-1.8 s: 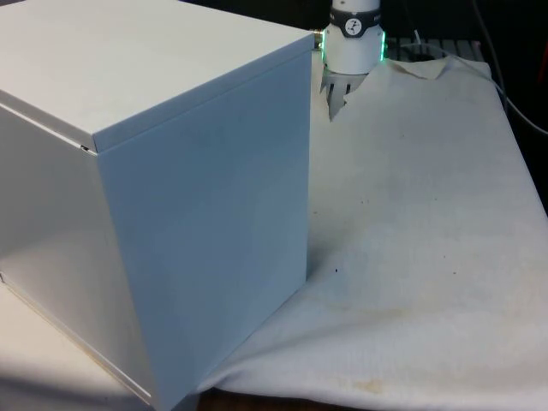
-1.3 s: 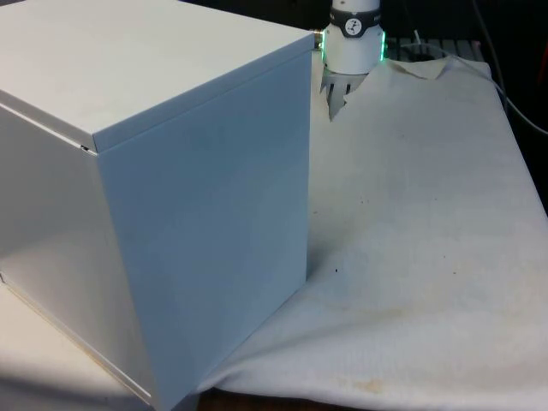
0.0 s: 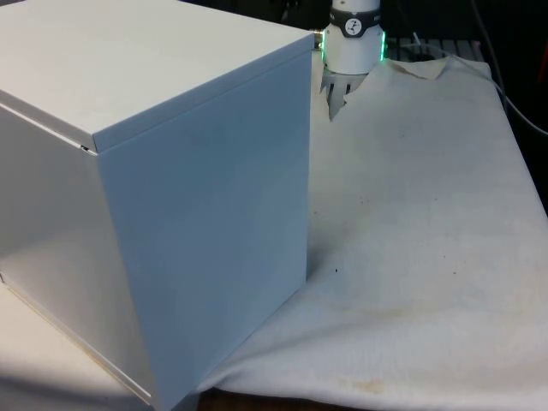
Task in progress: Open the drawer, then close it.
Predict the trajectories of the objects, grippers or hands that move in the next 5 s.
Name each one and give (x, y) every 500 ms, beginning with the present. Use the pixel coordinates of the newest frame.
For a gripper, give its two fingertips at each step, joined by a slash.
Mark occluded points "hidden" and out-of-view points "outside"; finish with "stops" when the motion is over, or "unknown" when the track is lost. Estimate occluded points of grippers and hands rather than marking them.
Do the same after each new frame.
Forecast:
white metal drawer: hidden hidden hidden hidden hidden (176, 67) (184, 65) (201, 61) (218, 57) (229, 52) (240, 47)
black robot gripper: (282, 22)/(233, 10) (263, 27)/(212, 14) (251, 34)/(201, 20) (241, 35)/(207, 25) (232, 35)/(216, 29) (226, 32)/(220, 29) (232, 29)/(227, 26) (245, 27)/(240, 25) (258, 25)/(253, 22) (266, 21)/(261, 18) (275, 15)/(270, 12)

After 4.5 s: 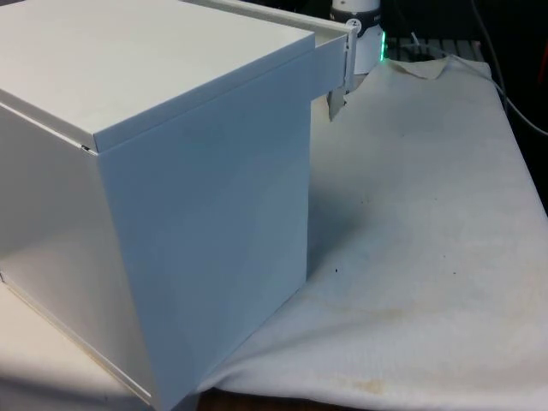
white metal drawer: (229, 52) (240, 47) (261, 43) (272, 43) (273, 43) (269, 56) (265, 65) stops
black robot gripper: (266, 21)/(261, 18) (275, 15)/(270, 12) (290, 14)/(285, 12) (299, 16)/(294, 13) (303, 16)/(291, 12) (311, 22)/(277, 13) (326, 32)/(278, 19) (339, 39)/(290, 26) (333, 42)/(290, 31) (325, 50)/(300, 43) (316, 56)/(308, 53)

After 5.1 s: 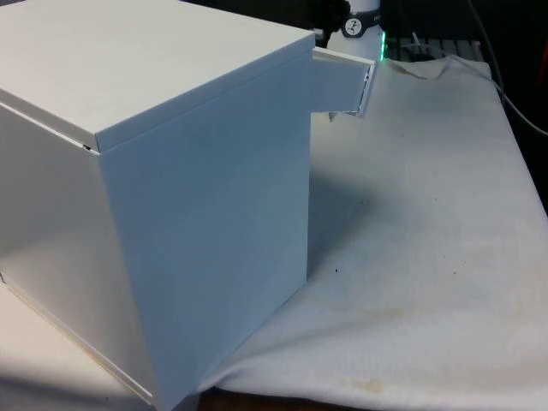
white metal drawer: (265, 65) (265, 65) (265, 65) (262, 63) (259, 62) (255, 60) (229, 63) (203, 65) (177, 68) hidden hidden
black robot gripper: (313, 56)/(308, 53) (303, 55)/(298, 52) (293, 53)/(288, 51) (283, 49)/(278, 47) (274, 46)/(269, 43) (265, 42)/(259, 39) (249, 39)/(244, 37) (234, 36)/(229, 34) (218, 33)/(213, 31) (205, 31)/(200, 28) (200, 30)/(195, 27)

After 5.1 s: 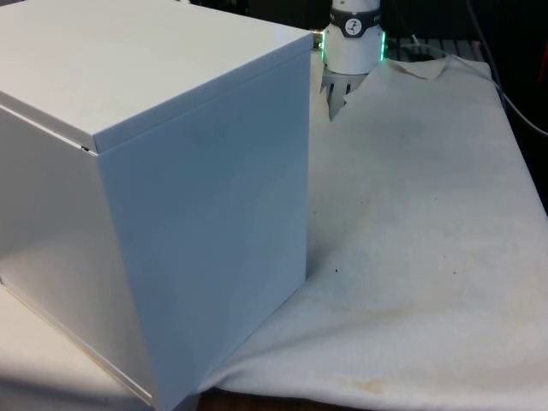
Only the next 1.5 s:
black robot gripper: (200, 30)/(195, 27) (217, 31)/(212, 28) (239, 26)/(234, 23) (262, 20)/(257, 17)

